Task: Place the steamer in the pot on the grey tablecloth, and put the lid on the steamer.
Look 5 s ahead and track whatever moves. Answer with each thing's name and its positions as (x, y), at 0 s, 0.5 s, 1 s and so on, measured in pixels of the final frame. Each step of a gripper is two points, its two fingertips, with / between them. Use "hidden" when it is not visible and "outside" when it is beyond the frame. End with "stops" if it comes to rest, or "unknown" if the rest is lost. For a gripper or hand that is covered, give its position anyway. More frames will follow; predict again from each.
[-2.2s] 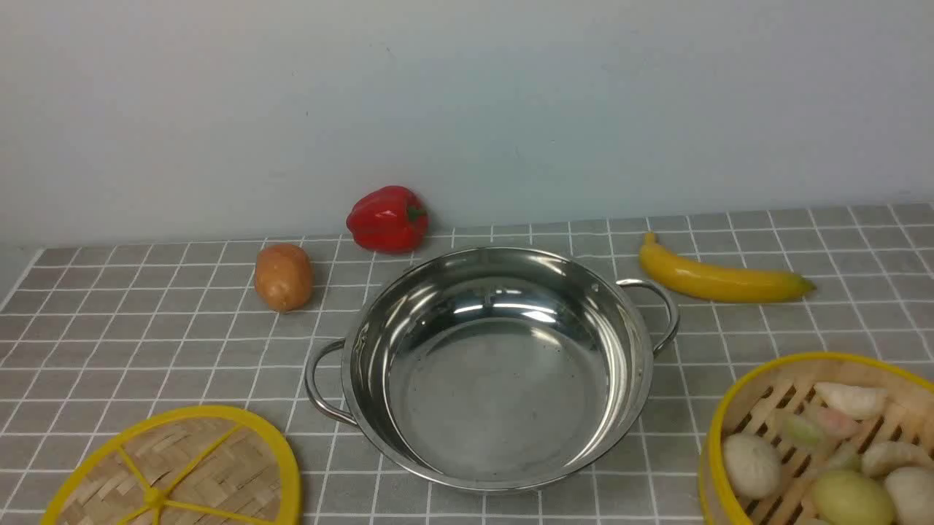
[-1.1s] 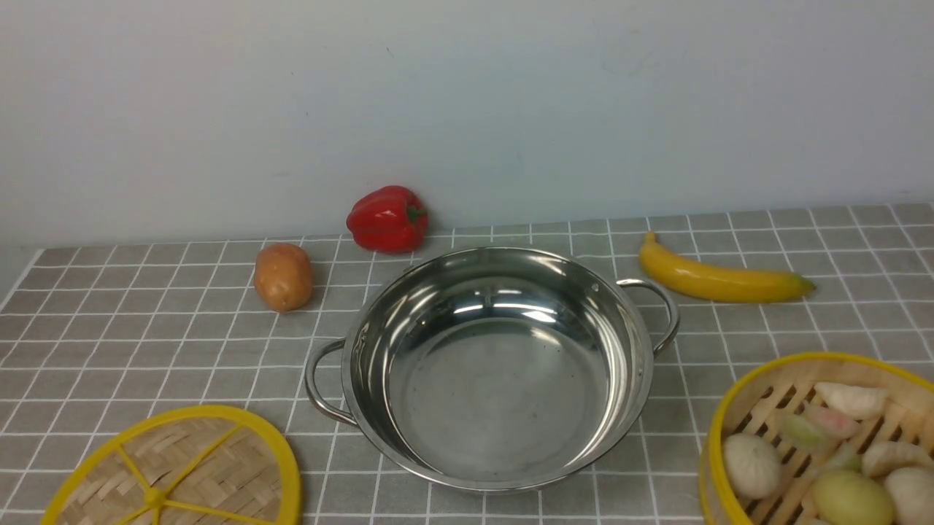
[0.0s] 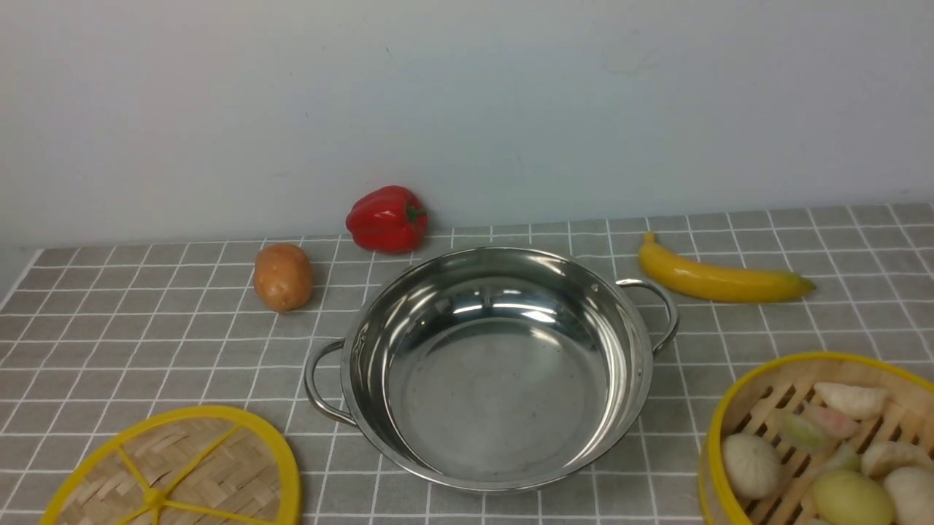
yellow-rimmed bamboo steamer with dumplings: (838, 464) (838, 464) (838, 464) (838, 464) (828, 445) (766, 355) (692, 248) (612, 299) (532, 350) (500, 371) (498, 367)
robot's right gripper: outside outside outside/(807, 516) outside outside (906, 487)/(912, 475) (692, 349)/(693, 336) (522, 406)/(522, 395) (503, 458)/(503, 447) (504, 466)/(504, 457) (507, 467)/(506, 450)

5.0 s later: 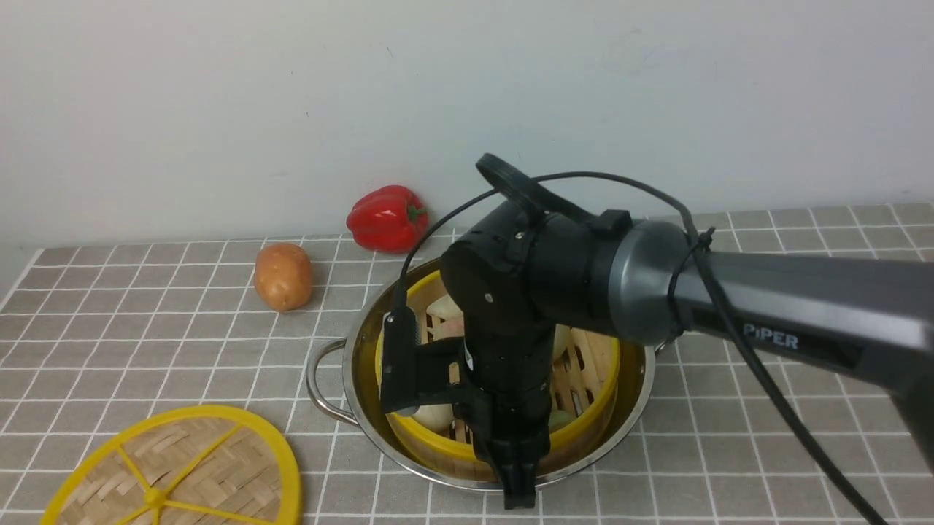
robot's left gripper: outside outside outside outside outside outside outside outside outside (6, 484)/(26, 470) outside
robot's right gripper: (507, 467)/(506, 450) (503, 464)/(501, 402) (473, 239)/(479, 230) outside (820, 47)/(823, 46) outside outside outside outside stops

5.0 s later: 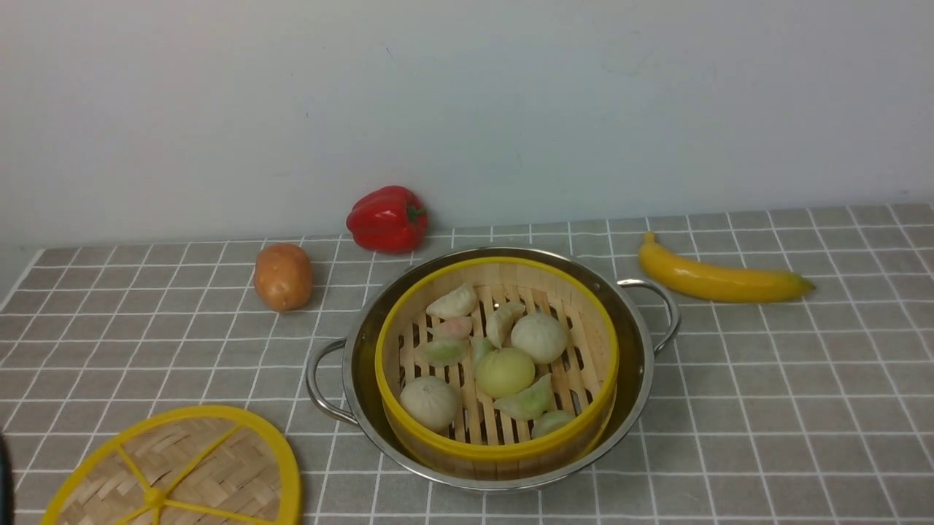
yellow-rimmed woven bamboo lid: (165, 506) (165, 506) (165, 506) (155, 486) (164, 368) (364, 223) (412, 274) (460, 324) (496, 341) (509, 315) (512, 300)
robot's left gripper: outside (55, 509)/(103, 521) (142, 485)/(180, 496) (149, 511)/(162, 513) (94, 306)/(109, 311) (378, 191)/(384, 203) (473, 283)/(475, 295) (480, 315)/(481, 327) (482, 312)/(484, 323) (497, 285)/(501, 296) (506, 267)/(513, 277)

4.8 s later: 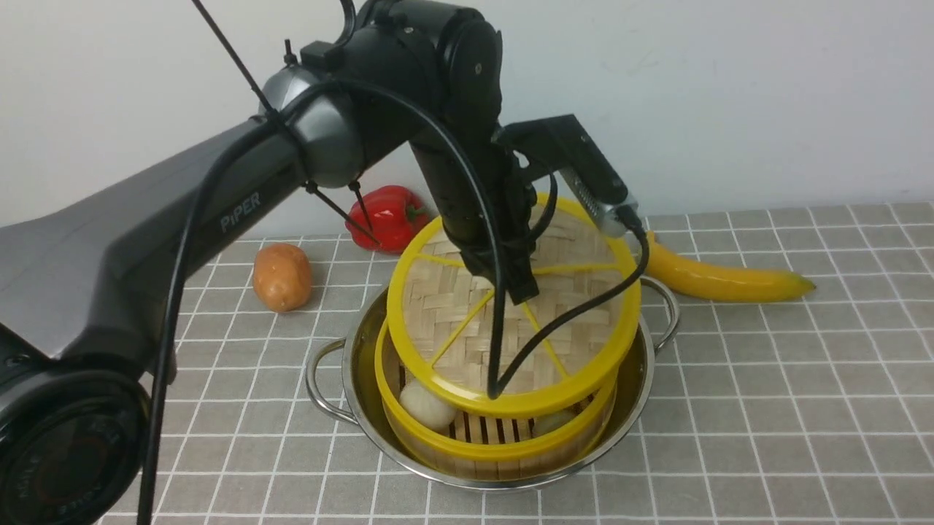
yellow-rimmed woven bamboo lid: (514, 306) (509, 291) (498, 320) (490, 347) (494, 344) (497, 350) stops
robot's left gripper: (502, 270)/(507, 281) (503, 246)/(512, 255) (485, 285)/(494, 294) (479, 309)/(486, 319) (490, 301)/(495, 312) (494, 307)/(499, 318) (486, 276)/(508, 321) (375, 109)/(429, 144) (346, 82)/(383, 106) outside outside

